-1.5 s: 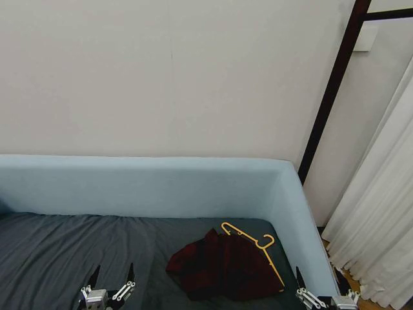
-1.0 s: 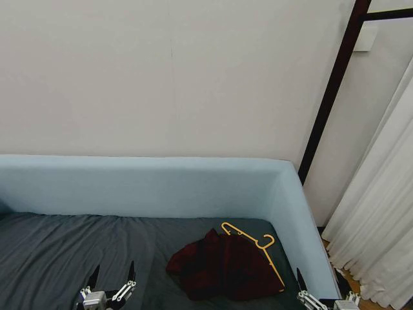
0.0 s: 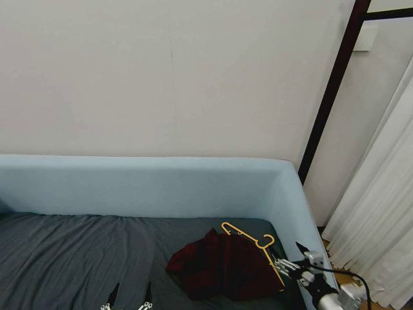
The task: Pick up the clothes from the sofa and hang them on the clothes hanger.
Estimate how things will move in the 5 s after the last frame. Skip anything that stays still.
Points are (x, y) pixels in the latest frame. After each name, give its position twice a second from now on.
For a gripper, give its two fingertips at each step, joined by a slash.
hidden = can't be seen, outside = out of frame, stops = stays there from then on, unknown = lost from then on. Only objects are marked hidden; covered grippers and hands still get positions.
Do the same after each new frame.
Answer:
dark red shirt: (223, 267) (223, 267) (223, 267) (223, 267) (223, 267) (221, 265) (221, 253) (213, 218) (204, 183) (199, 174) (211, 229)
robot's left gripper: (119, 285)/(148, 283) (104, 292)/(135, 288) (87, 292)/(120, 283) (84, 293)/(117, 284) (86, 293)/(118, 283) (90, 292)/(122, 283) (99, 289)/(131, 282) (101, 288)/(132, 281) (100, 288)/(131, 282) (98, 293)/(129, 285) (102, 297)/(133, 289)
robot's right gripper: (297, 245)/(273, 247) (245, 243)/(225, 247) (232, 251)/(214, 255) (228, 259)/(217, 261) (227, 259)/(227, 259) (229, 233)/(229, 233) (231, 181)/(231, 181) (222, 110)/(222, 110) (213, 43)/(213, 43) (188, 41)/(188, 41) (240, 153)/(240, 153)

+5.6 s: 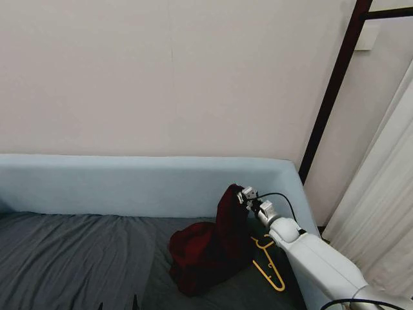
dark red shirt: (215, 247) (214, 252) (214, 252) (214, 252) (214, 252) (214, 252) (214, 252) (214, 252) (213, 250) (198, 239) (169, 223)
robot's left gripper: (103, 306)/(134, 297) (105, 303)/(136, 296) outside/(121, 304) outside outside outside/(111, 309) outside/(112, 309) outside/(111, 306) (81, 309)/(114, 304) (85, 309)/(118, 304) (86, 308)/(118, 302)
robot's right gripper: (235, 186)/(234, 187) (247, 194)/(236, 200) (226, 238)/(208, 247) (187, 263)/(171, 282) (167, 273)/(151, 294) (179, 264)/(163, 281) (182, 265)/(176, 272) (181, 272)/(181, 272) (178, 247)/(178, 247) (164, 182)/(164, 182) (135, 120)/(134, 120)

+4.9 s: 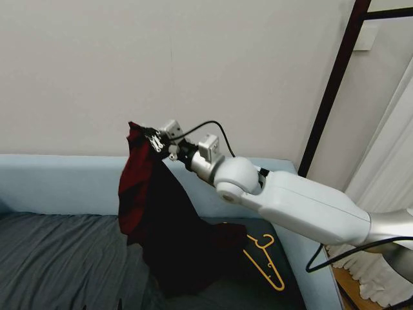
dark red shirt: (172, 223) (156, 223) (179, 267) (189, 268) (193, 270) stops
robot's left gripper: (86, 308)/(119, 302) (91, 309)/(122, 303) (99, 308)/(130, 303) (108, 304)/(138, 300) (109, 304)/(139, 301) (112, 305)/(141, 302) (117, 305)/(146, 303) stops
robot's right gripper: (140, 128)/(140, 128) (151, 135)/(151, 135) (218, 233)/(218, 233) (260, 254)/(260, 254) (244, 269)/(244, 269) (244, 281)/(236, 292) (257, 248)/(235, 256) (247, 248)/(228, 258) (254, 268)/(235, 280) (260, 283)/(244, 299) (259, 283)/(248, 294)

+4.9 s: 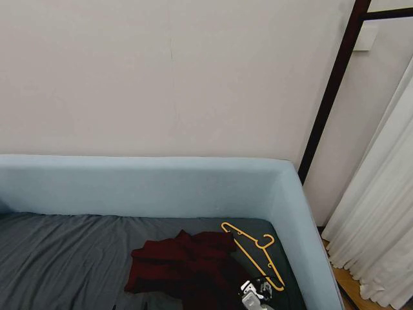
dark red shirt: (195, 270) (195, 270) (197, 269) (200, 265) (197, 258) stops
robot's left gripper: (116, 308)/(144, 305) (116, 307)/(145, 304) (118, 302)/(146, 300) (120, 276)/(149, 277) (145, 243)/(172, 251) (165, 246)/(187, 259) (179, 246)/(199, 259) (196, 247)/(215, 260) (187, 243)/(207, 255) (192, 247)/(211, 260) (198, 246)/(217, 258)
robot's right gripper: (260, 282)/(247, 294) (256, 285)/(252, 288) (251, 263)/(251, 263) (244, 224)/(244, 224) (237, 211)/(237, 211) (230, 213)/(230, 213) (232, 211)/(232, 211) (234, 214)/(234, 214) (235, 216)/(235, 216) (236, 216)/(236, 216) (239, 217)/(239, 217)

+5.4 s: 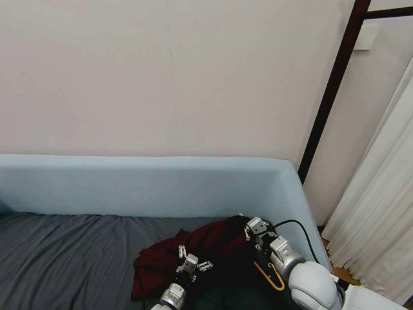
dark red shirt: (198, 259) (198, 259) (198, 258) (198, 257) (196, 250) (200, 223) (212, 196) (224, 184) (216, 188) (201, 206) (196, 237)
robot's left gripper: (193, 238)/(212, 248) (191, 237)/(209, 248) (197, 240)/(209, 247) (203, 246)/(204, 246) (192, 231)/(192, 231) (166, 191)/(166, 191) (173, 172)/(173, 172) (179, 127)/(179, 127) (192, 117)/(192, 117) (184, 131)/(184, 131) (147, 118)/(147, 118)
robot's right gripper: (241, 217)/(241, 217) (240, 215)/(240, 216) (242, 216)/(242, 216) (241, 215)/(241, 215) (241, 210)/(241, 210) (234, 190)/(234, 190) (234, 164)/(233, 164) (238, 131)/(238, 132) (249, 103)/(249, 103) (245, 124)/(245, 124) (233, 123)/(233, 123)

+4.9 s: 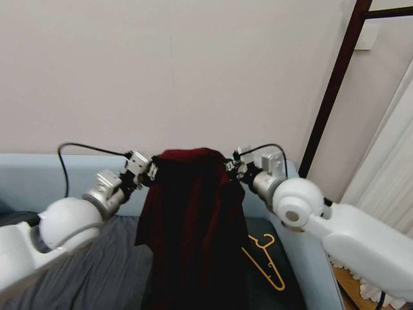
dark red shirt: (195, 232) (201, 257) (201, 261) (201, 264) stops
robot's left gripper: (152, 122)/(152, 122) (159, 152)/(159, 152) (182, 195)/(182, 195) (178, 234)/(178, 234) (180, 231)/(180, 231) (191, 225)/(191, 225) (187, 227)/(188, 227) (179, 227)/(179, 227) (170, 225)/(170, 225) stops
robot's right gripper: (235, 123)/(235, 123) (223, 156)/(223, 156) (230, 197)/(230, 197) (222, 229)/(222, 229) (222, 229)/(222, 229) (230, 220)/(221, 222) (247, 207)/(229, 211) (262, 220)/(244, 223) (275, 242)/(256, 245) (272, 250)/(263, 252) (267, 255)/(266, 256)

